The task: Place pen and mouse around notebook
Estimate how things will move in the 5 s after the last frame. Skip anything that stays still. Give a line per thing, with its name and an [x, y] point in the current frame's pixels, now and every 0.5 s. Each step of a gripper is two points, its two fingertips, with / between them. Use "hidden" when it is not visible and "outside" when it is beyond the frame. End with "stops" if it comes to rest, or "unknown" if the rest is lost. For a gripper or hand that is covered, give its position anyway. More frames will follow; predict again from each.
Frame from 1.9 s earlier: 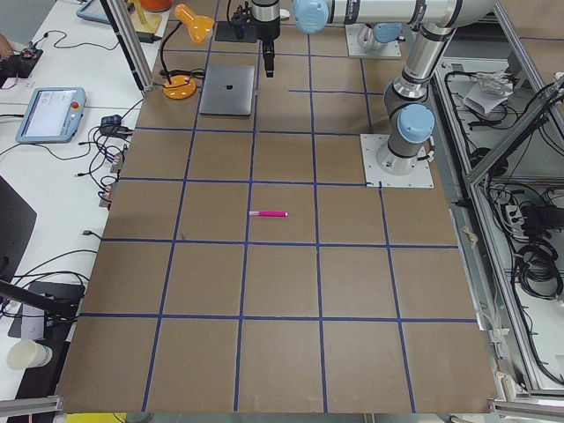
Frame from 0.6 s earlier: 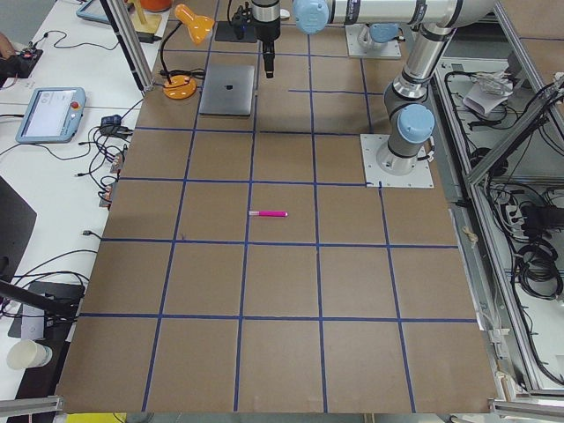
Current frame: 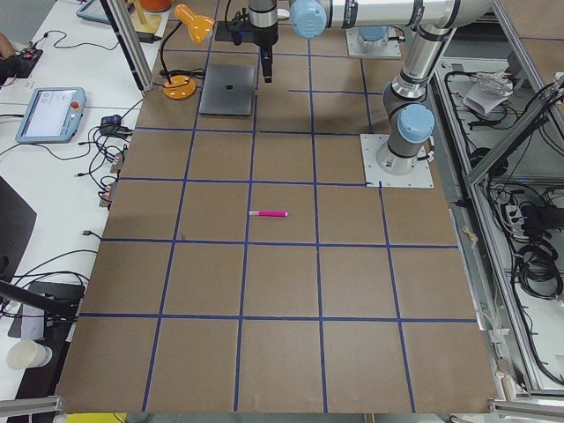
pink pen: [268, 213] [268, 213] [268, 213] [268, 213] [268, 213] [268, 213] [268, 213] [268, 213] [269, 215] [258, 203] [251, 174]
white computer mouse: [279, 14] [279, 14] [279, 14] [279, 14] [270, 15] [254, 16] [238, 17] [236, 27] stops
robot's left gripper: [269, 82]/[268, 64] [268, 120]/[265, 99] [269, 171]/[269, 148] [269, 198]/[271, 175] [272, 213]/[273, 190] [270, 219]/[271, 197] [270, 220]/[270, 208] [270, 219]/[271, 211] [271, 217]/[271, 213] [264, 215]/[263, 211] [253, 177]/[252, 174]
robot's right gripper: outside [270, 15]/[269, 4] [277, 19]/[274, 8] [279, 22]/[276, 11] [276, 18]/[275, 11] [261, 10]/[260, 3] [236, 22]/[237, 15] [234, 33]/[236, 26] [232, 32]/[234, 22] [232, 6]/outside outside

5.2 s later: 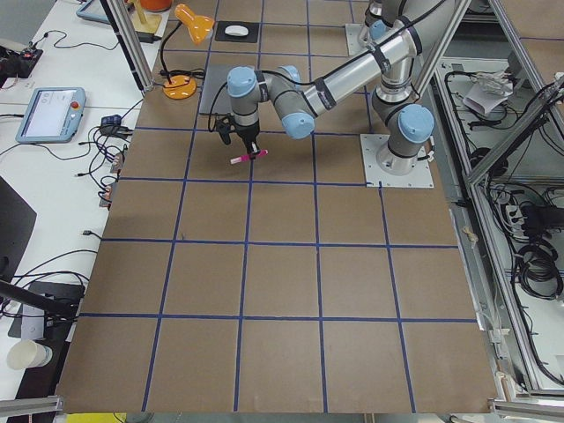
pink pen: [249, 157] [254, 121] [261, 99] [268, 92] [269, 91] [270, 90] [272, 89] stops
robot's left gripper: [253, 160]/[251, 156] [256, 121]/[253, 118] [266, 99]/[262, 97] [274, 90]/[271, 89] [272, 89]/[268, 88] [274, 89]/[270, 88] [276, 89]/[272, 88] [277, 89]/[273, 88] [278, 89]/[274, 88] [281, 85]/[265, 80] [271, 84]/[256, 74]

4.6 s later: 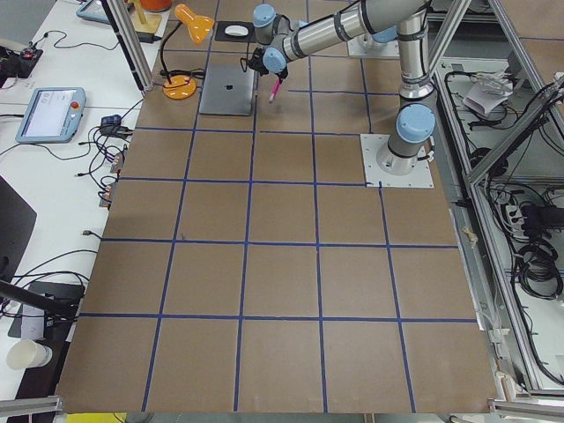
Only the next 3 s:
robot's left gripper: [281, 84]/[263, 77] [268, 86]/[255, 74] [259, 92]/[250, 78] [250, 95]/[246, 78] [255, 89]/[255, 70] [263, 89]/[262, 70] [265, 90]/[264, 72]

